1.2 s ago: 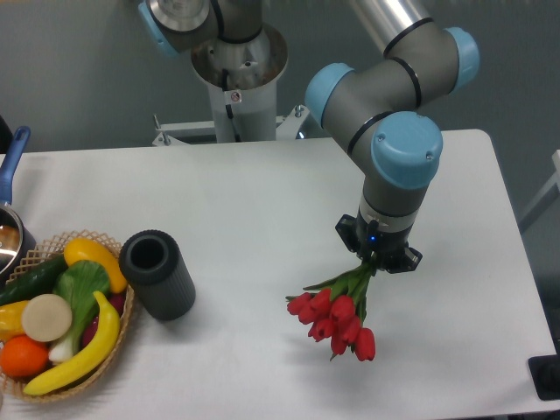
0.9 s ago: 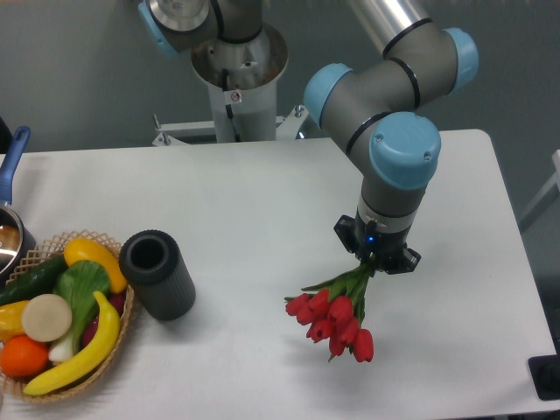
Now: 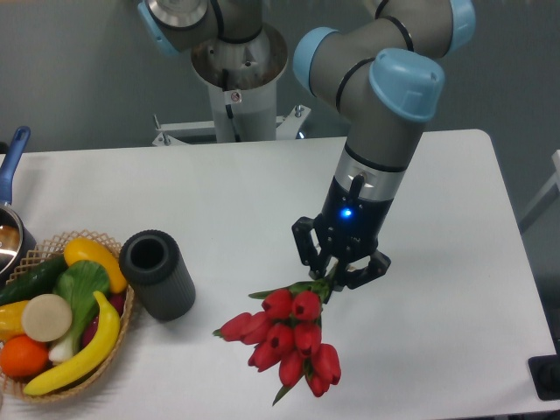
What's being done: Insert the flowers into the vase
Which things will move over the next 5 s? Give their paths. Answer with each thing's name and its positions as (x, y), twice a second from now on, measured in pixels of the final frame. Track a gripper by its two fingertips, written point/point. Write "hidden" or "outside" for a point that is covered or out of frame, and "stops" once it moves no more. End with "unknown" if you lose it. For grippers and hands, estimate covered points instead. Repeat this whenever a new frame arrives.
red tulip bouquet: (289, 333) (238, 328) (191, 278) (164, 233) (136, 188) (113, 195) (99, 204) (98, 211) (101, 215) (103, 220) (104, 227)
gripper: (319, 297)/(319, 297) (267, 308)/(267, 308) (218, 289)/(218, 289) (178, 236)/(178, 236) (154, 219)/(154, 219) (130, 221)/(130, 221) (120, 230)/(119, 228) (118, 236)/(117, 233) (121, 238)/(120, 235) (123, 245)/(121, 241) (125, 249)/(122, 243)

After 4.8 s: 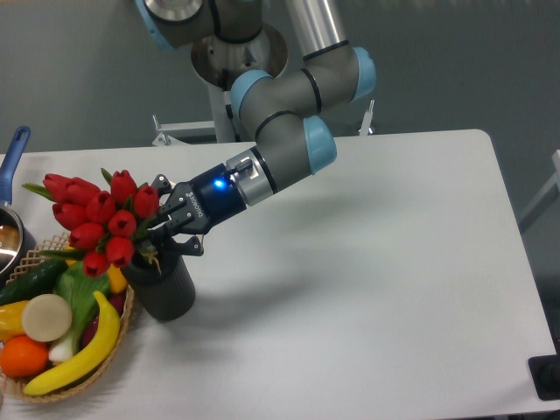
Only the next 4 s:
red tulip bouquet: (103, 223) (104, 232) (107, 237) (110, 243) (110, 243) (110, 241) (110, 240) stops
gripper: (124, 248)/(122, 243) (126, 255)/(123, 248) (125, 263)/(118, 247) (129, 266)/(117, 238) (143, 271)/(121, 222) (157, 269)/(133, 221) (175, 248)/(147, 202) (210, 236)/(176, 195) (287, 221)/(244, 191)

